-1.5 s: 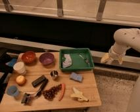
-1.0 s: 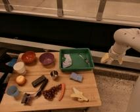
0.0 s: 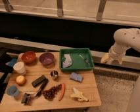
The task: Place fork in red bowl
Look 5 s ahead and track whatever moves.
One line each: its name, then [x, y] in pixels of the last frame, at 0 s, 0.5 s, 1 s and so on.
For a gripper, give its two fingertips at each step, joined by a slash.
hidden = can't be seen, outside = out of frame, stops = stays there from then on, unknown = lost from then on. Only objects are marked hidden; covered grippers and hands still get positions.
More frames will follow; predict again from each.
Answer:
robot's right gripper: [104, 62]/[121, 63] [104, 62]/[121, 63] [101, 59]/[118, 59] [91, 54]/[107, 52] [90, 54]/[106, 51] [79, 51]/[93, 48] [76, 52]/[89, 49] [75, 52]/[88, 49] [74, 53]/[87, 50] [74, 52]/[85, 51] [75, 51]/[85, 51]

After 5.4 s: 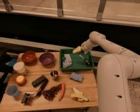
metal fork: [85, 60] [85, 60] [85, 60] [85, 60] [85, 60] [85, 60] [85, 60] [85, 60] [83, 60] [81, 60] [80, 56]
green plastic tray: [77, 60] [77, 60] [77, 60] [77, 60] [77, 60] [77, 60] [77, 60] [76, 60] [74, 60] [73, 61] [73, 61]
robot's right gripper: [75, 52]/[85, 53] [75, 55]/[86, 55] [77, 56]/[87, 55] [77, 56]/[87, 55] [77, 58]/[88, 56] [77, 59]/[88, 58] [77, 61]/[88, 59] [78, 62]/[86, 61] [81, 61]/[82, 61] [81, 61]/[82, 61] [81, 57]/[81, 57]

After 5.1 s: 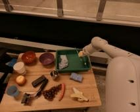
metal fork: [80, 55] [76, 49] [77, 47] [66, 48] [53, 49] [46, 49] [45, 48] [32, 46] [27, 47] [24, 48] [21, 50]
robot's right gripper: [81, 55]/[81, 55] [78, 50]/[78, 50] [78, 50]/[78, 50] [68, 51]/[69, 51] [55, 53]/[56, 52] [50, 53]/[51, 53] [49, 51]/[49, 51] [37, 49]/[38, 48] [27, 50]/[28, 49] [27, 50]/[28, 49] [26, 52]/[26, 51]

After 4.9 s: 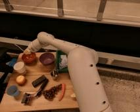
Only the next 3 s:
metal fork: [22, 50] [19, 50] [20, 50] [23, 50] [26, 51] [27, 52] [27, 53]
robot's right gripper: [26, 52]/[26, 51] [24, 52]/[24, 52] [24, 52]/[25, 52] [27, 53]/[27, 52] [29, 53]/[29, 53] [30, 54]/[31, 53] [27, 57]/[32, 52]

